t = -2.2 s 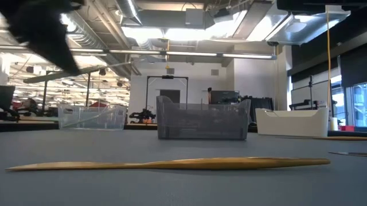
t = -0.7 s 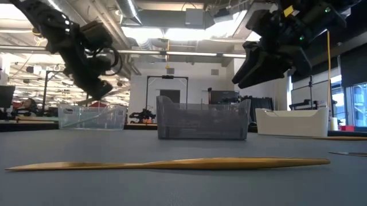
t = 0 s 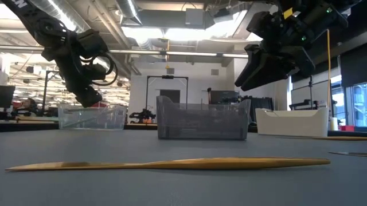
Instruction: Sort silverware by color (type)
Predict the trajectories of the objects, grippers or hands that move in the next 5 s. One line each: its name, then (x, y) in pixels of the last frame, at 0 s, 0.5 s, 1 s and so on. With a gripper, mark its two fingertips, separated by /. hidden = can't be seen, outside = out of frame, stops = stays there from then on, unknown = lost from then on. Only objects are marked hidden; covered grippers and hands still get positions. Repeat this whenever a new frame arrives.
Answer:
green-handled knife: (95, 108) (95, 109) (94, 110) (94, 112) (92, 110) (97, 97) (98, 94) (95, 100) (92, 106) stops
robot's left gripper: (87, 100)/(91, 105) (91, 101)/(96, 105) (80, 104)/(86, 108) (80, 109)/(85, 113) (81, 112)/(81, 113) (89, 101)/(90, 102) (100, 95)/(101, 96) (96, 100)/(96, 100) (91, 103)/(93, 107) (119, 78)/(123, 80) (155, 51)/(156, 49)
robot's right gripper: (241, 89)/(236, 85) (242, 89)/(236, 86) (241, 89)/(236, 85) (241, 88)/(236, 85) (240, 88)/(235, 84) (241, 88)/(236, 85) (244, 91)/(238, 88) (243, 90)/(238, 87) (243, 90)/(238, 87) (253, 86)/(248, 84) (310, 57)/(296, 63)

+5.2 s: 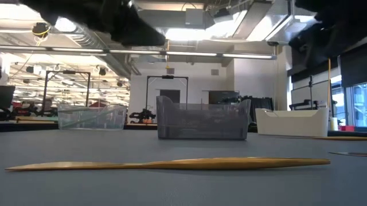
gold fork: (354, 154) (354, 154) (354, 154) (354, 154) (342, 117) (329, 80) (306, 50) (244, 54) (209, 75) (196, 104) (194, 115)
robot's left gripper: (164, 43)/(165, 40) (202, 26)/(203, 18) (192, 26)/(193, 8) (187, 22)/(189, 4) (190, 26)/(192, 10) (191, 29)/(193, 13) (175, 29)/(177, 16) (161, 49)/(162, 42) (129, 58)/(126, 58) (117, 72)/(115, 77) (106, 82)/(107, 83)
robot's right gripper: (330, 56)/(312, 65) outside outside outside outside outside (329, 58)/(328, 58) (230, 42)/(229, 42) (197, 68)/(197, 68) (200, 106)/(200, 106) (203, 98)/(203, 96)

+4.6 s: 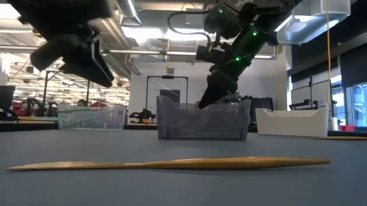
green-handled knife: (91, 109) (91, 109) (91, 109) (79, 111) (76, 112) stops
gold fork: (194, 109) (195, 116) stops
robot's left gripper: (114, 80)/(112, 85) (108, 76)/(109, 77) (121, 65)/(125, 68) (114, 73)/(121, 75) (94, 88)/(101, 90) (111, 92)/(116, 93) (148, 87)/(154, 85) (170, 111)/(177, 109) (184, 127)/(191, 125) (179, 130)/(185, 130) (180, 131)/(182, 131)
robot's right gripper: (200, 107)/(200, 105) (209, 92)/(208, 90) (210, 47)/(210, 45) (204, 38)/(206, 37) (203, 37)/(205, 38) (205, 46)/(206, 45) (205, 47)/(206, 47) (206, 49)/(207, 49) (209, 57)/(210, 56) stops

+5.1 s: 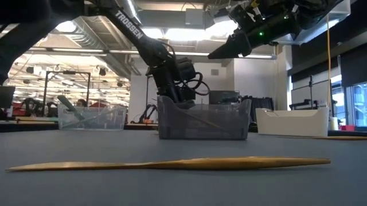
gray translucent bin: (204, 120) (204, 120) (204, 120) (200, 118) (196, 116) (196, 120) (202, 120) (205, 120) stops
robot's left gripper: (180, 130)/(182, 131) (178, 126)/(178, 126) (172, 121)/(172, 121) (171, 123)/(174, 123) (170, 130)/(173, 131) (172, 116)/(174, 115) (157, 124)/(159, 125) (154, 125)/(155, 125) (135, 120)/(134, 121) (143, 117)/(141, 123) (158, 124)/(156, 130)
robot's right gripper: (209, 57)/(210, 56) (208, 55)/(209, 55) (209, 57)/(210, 56) (209, 58)/(210, 57) (209, 57)/(210, 57) (209, 58)/(210, 57) (217, 76)/(219, 73) (219, 91)/(221, 88) (218, 92)/(220, 89) (212, 84)/(214, 82) (211, 83)/(214, 81)

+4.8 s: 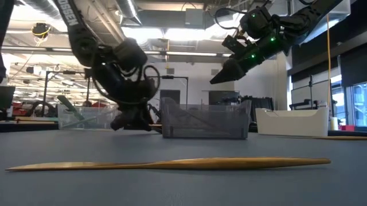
green-handled spoon: (171, 130) (171, 130) (170, 126) (170, 113) (175, 80) (178, 56) (177, 56) (178, 57) (184, 61) (212, 59) (261, 61)
robot's left gripper: (152, 123)/(150, 129) (159, 127)/(157, 134) (157, 131)/(157, 131) (148, 110)/(148, 111) (147, 67)/(147, 68) (149, 55)/(149, 55) (148, 55)/(148, 55) (148, 55)/(148, 55) (150, 53)/(150, 53) (145, 63)/(143, 64) (144, 64)/(143, 65)
robot's right gripper: (211, 82)/(213, 80) (212, 83)/(214, 82) (212, 83)/(214, 82) (205, 72)/(207, 72) (188, 40)/(190, 39) (190, 71)/(189, 64) (187, 69)/(185, 66) (183, 62)/(181, 58) (186, 66)/(186, 66) (212, 57)/(212, 57) (263, 60)/(263, 60)

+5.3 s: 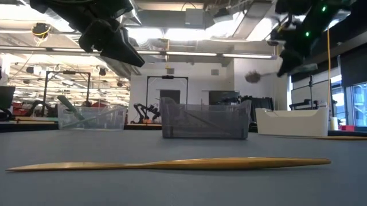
green-handled spoon: (281, 72) (287, 87) (291, 100) hidden hidden hidden hidden hidden hidden hidden hidden
gold knife: (325, 138) (325, 138) (325, 138) (325, 138) (325, 138) (325, 138) (325, 137) (325, 133) (326, 130) (294, 101) (238, 52)
robot's left gripper: (144, 63)/(143, 65) (144, 63)/(143, 65) (144, 64)/(143, 65) (144, 64)/(143, 65) (144, 64)/(142, 65) (140, 60)/(138, 58) (138, 58)/(136, 56) stops
robot's right gripper: (278, 74)/(278, 74) (290, 100)/(290, 100) (290, 106)/(291, 105) (288, 99)/(291, 95) (299, 95)/(298, 96) (326, 120)/(325, 118) (326, 137)/(324, 136) (330, 144)/(329, 144) (317, 133)/(317, 133) (293, 105)/(293, 105) (235, 47)/(235, 47)

